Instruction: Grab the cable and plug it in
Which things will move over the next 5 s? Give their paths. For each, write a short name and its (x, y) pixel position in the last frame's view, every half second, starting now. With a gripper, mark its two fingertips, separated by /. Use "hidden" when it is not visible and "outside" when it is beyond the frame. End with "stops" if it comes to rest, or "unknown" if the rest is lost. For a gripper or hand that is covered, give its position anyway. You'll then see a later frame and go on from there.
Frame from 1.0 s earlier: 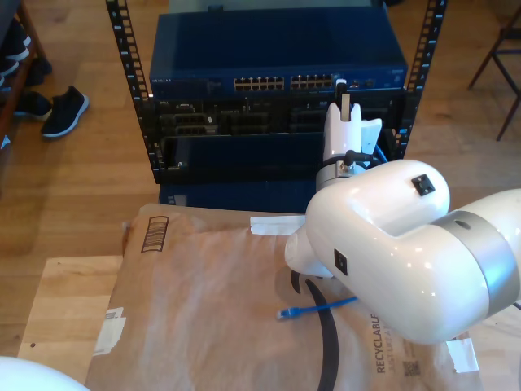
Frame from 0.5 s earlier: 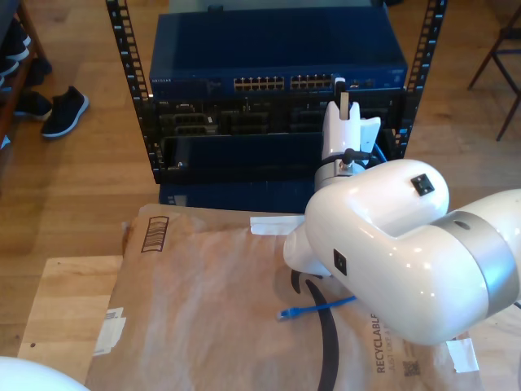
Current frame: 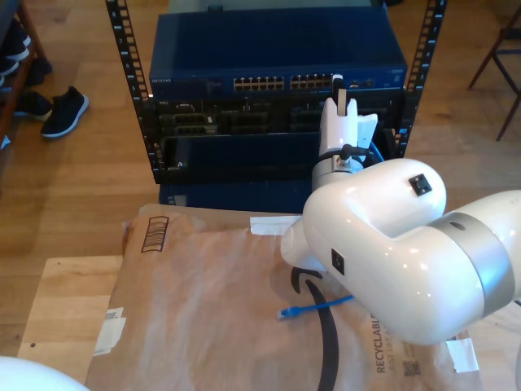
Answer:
robot's right gripper: (335, 83)/(335, 87) (342, 91)/(341, 101) (364, 120)/(364, 139) (452, 138)/(464, 174) outside outside outside outside stops

